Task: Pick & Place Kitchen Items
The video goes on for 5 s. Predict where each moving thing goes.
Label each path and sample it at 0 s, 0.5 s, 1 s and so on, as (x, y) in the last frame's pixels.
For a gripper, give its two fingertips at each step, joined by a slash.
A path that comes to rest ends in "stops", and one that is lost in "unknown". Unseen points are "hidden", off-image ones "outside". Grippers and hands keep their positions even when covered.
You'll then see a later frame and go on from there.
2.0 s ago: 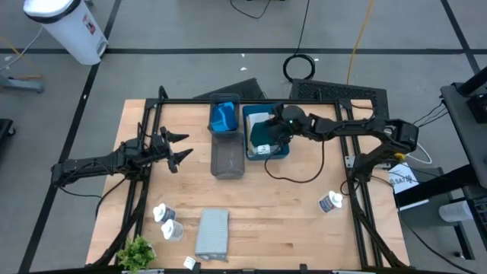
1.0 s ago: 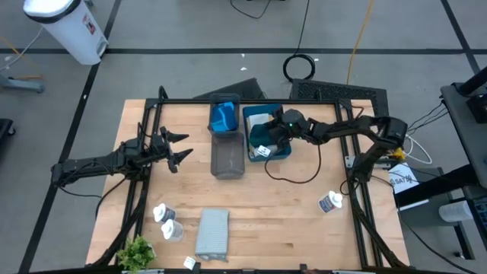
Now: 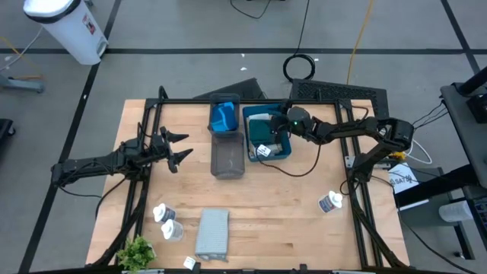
robot's right gripper: (263, 119)/(267, 107) (257, 131)/(260, 119) (266, 144)/(268, 131) (290, 145)/(292, 132) (304, 138)/(309, 126) (312, 135)/(317, 123) (316, 138)/(321, 125) (315, 138)/(320, 126) (312, 140)/(317, 128) (310, 139)/(316, 127) (307, 144)/(312, 132)

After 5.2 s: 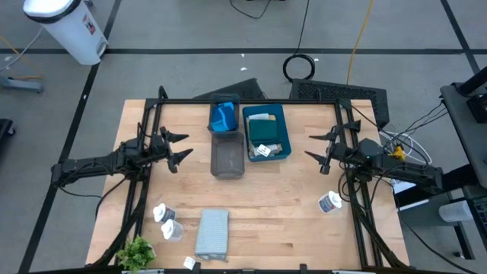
light grey cloth: (212, 234) (212, 234) (212, 234) (212, 234) (212, 234) (212, 234) (212, 234) (212, 234) (212, 234) (213, 234) (225, 223)
robot's left gripper: (189, 136)/(193, 149) (189, 136)/(193, 149) (188, 133)/(191, 146) (187, 132)/(189, 144) (187, 133)/(188, 143) (195, 150)/(190, 161) (214, 180)/(213, 194) (214, 202)/(213, 215) (208, 210)/(207, 223) (210, 212)/(209, 215) (223, 206)/(223, 206)

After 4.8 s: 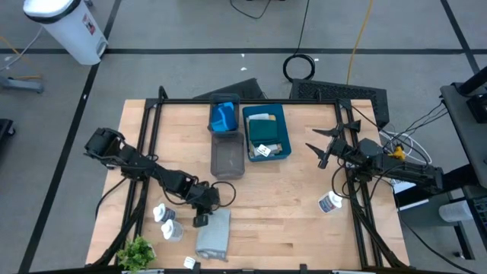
light grey cloth: (214, 234) (243, 207) (263, 177) (267, 172) (267, 179) (267, 178) (266, 177) (266, 176) (265, 173) (268, 166) (271, 158)
robot's left gripper: (212, 211)/(212, 212) (236, 194)/(236, 194) (254, 169)/(254, 169) (265, 167)/(265, 167) (265, 172)/(265, 172) (265, 169)/(265, 169) (264, 169)/(264, 169) (264, 168)/(264, 168) (265, 166)/(265, 170) (265, 150)/(266, 164) (247, 142)/(248, 158)
robot's right gripper: (306, 144)/(312, 132) (306, 143)/(312, 132) (307, 143)/(312, 131) (309, 140)/(314, 129) (316, 135)/(319, 124) (292, 141)/(294, 129) (274, 166)/(272, 154) (268, 174)/(267, 162) (270, 167)/(270, 167) (275, 165)/(275, 165) (276, 156)/(276, 156)

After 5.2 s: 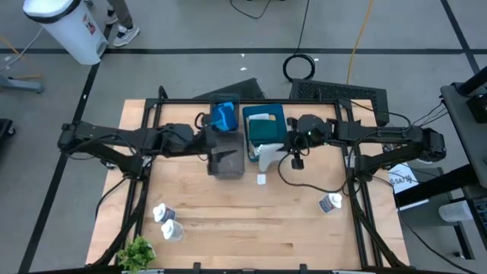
light grey cloth: (272, 155) (270, 147) (268, 145) (267, 145) (267, 143) (266, 140) (266, 138) (266, 137) (266, 136) stops
robot's right gripper: (274, 147)/(274, 147) (269, 132)/(269, 132) (266, 129)/(266, 129) (265, 129)/(265, 128) (265, 128)/(265, 128) (265, 121)/(265, 121) (266, 119)/(266, 119) (265, 119)/(265, 119) (267, 120)/(267, 120) (265, 122)/(265, 121) (263, 122)/(263, 121)

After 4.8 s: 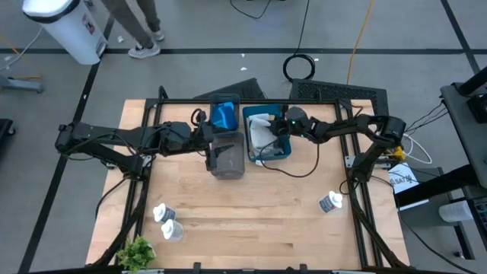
robot's right gripper: (264, 122)/(264, 122) (262, 120)/(262, 118) (260, 116)/(263, 106) (258, 118)/(263, 107) (264, 118)/(268, 108) (282, 146)/(283, 134) (318, 204)/(308, 185) (338, 210)/(334, 194) (338, 204)/(336, 191) (337, 201)/(336, 191) (337, 201)/(337, 196)

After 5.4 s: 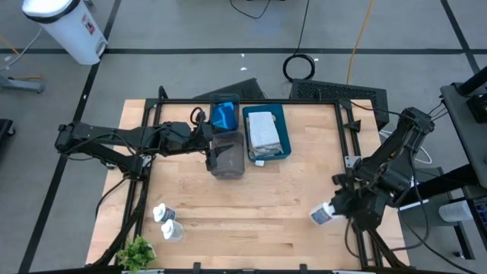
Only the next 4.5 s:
white bottle with blue label: (324, 213) (311, 214) (299, 214) (286, 215) (281, 208) (275, 201) (273, 186) (271, 169) (272, 162) (272, 162)
robot's left gripper: (230, 129)/(234, 143) (242, 143)/(242, 157) (268, 199)/(261, 212) (274, 197)/(270, 211) (271, 201)/(267, 214) (270, 204)/(268, 209) (275, 187)/(273, 192) (272, 163)/(271, 168) (272, 158)/(272, 163) (273, 164)/(272, 169)
robot's right gripper: (333, 211)/(331, 206) (318, 215)/(315, 210) (309, 216)/(306, 211) (302, 214)/(299, 209) (291, 211)/(288, 206) (286, 206)/(283, 199) (304, 177)/(304, 160) (289, 175)/(291, 159) (278, 172)/(278, 158) (270, 173)/(269, 160)

